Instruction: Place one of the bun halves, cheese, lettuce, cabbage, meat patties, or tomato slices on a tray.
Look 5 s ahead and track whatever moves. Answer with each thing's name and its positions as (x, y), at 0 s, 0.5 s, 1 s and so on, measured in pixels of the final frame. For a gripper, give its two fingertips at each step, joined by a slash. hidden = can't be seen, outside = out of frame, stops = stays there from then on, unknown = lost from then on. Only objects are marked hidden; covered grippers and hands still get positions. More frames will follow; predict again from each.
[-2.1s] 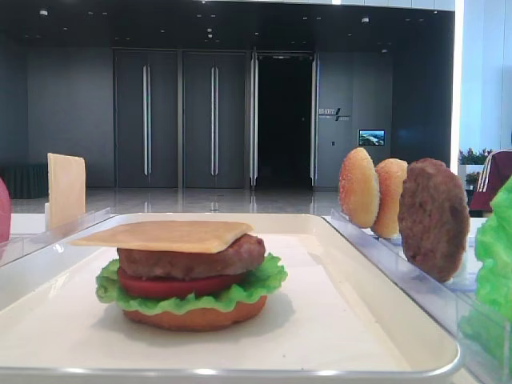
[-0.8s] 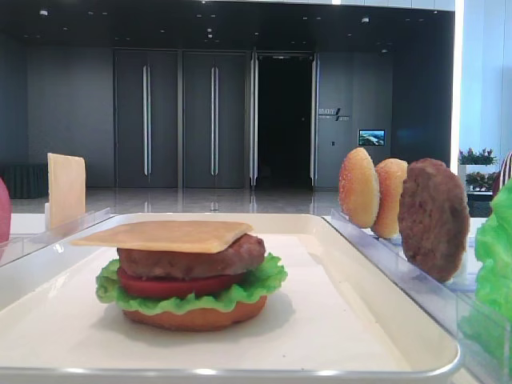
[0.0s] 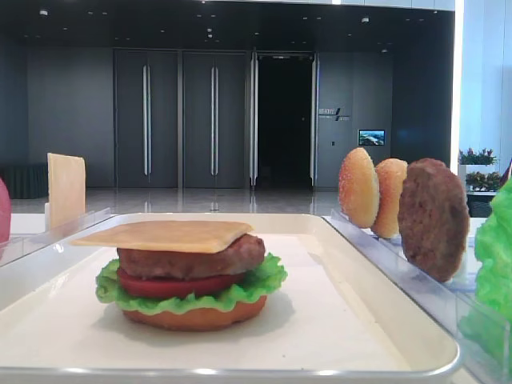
black two-finger gripper: outside outside outside (508, 84)/(510, 86) (479, 105)/(510, 108) (410, 96)/(455, 103) (334, 80)/(388, 92) (320, 93)/(375, 105) (321, 120)/(375, 128) (317, 143)/(370, 151) (320, 158)/(370, 165)

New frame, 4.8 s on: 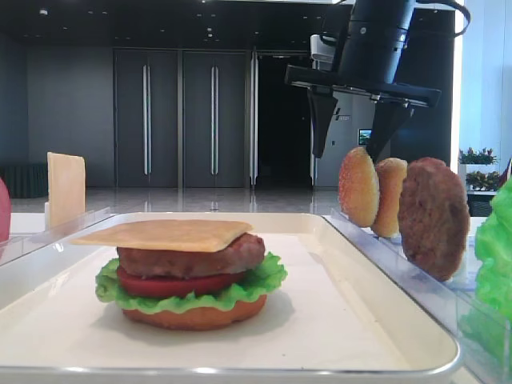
sesame top bun half: (358, 187) (358, 187) (358, 187) (358, 187) (361, 162) (331, 94) (251, 56) (178, 43) (126, 54) (140, 138) (149, 184)
black two-finger gripper: (317, 157)/(370, 164) (325, 161)/(370, 166) (332, 167)/(371, 170) (341, 176)/(370, 172) (344, 149)/(372, 144) (314, 73)/(346, 70) (241, 13)/(282, 30) (176, 6)/(220, 27) (129, 18)/(176, 46) (141, 93)/(190, 129) (149, 134)/(199, 172)

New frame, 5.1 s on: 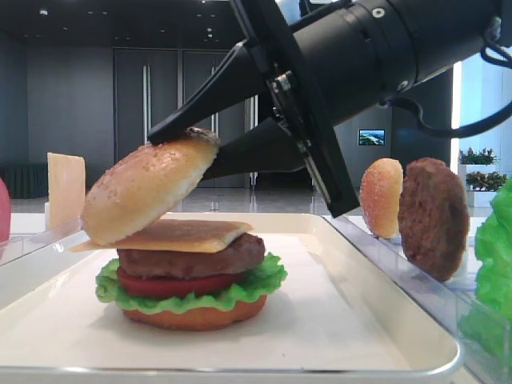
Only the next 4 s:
sesame top bun half: (150, 187) (163, 203) (174, 211) stops
black two-finger gripper: (150, 138)/(200, 176) (158, 154)/(221, 207) (193, 122)/(256, 183) (288, 98)/(354, 140) outside outside outside outside outside

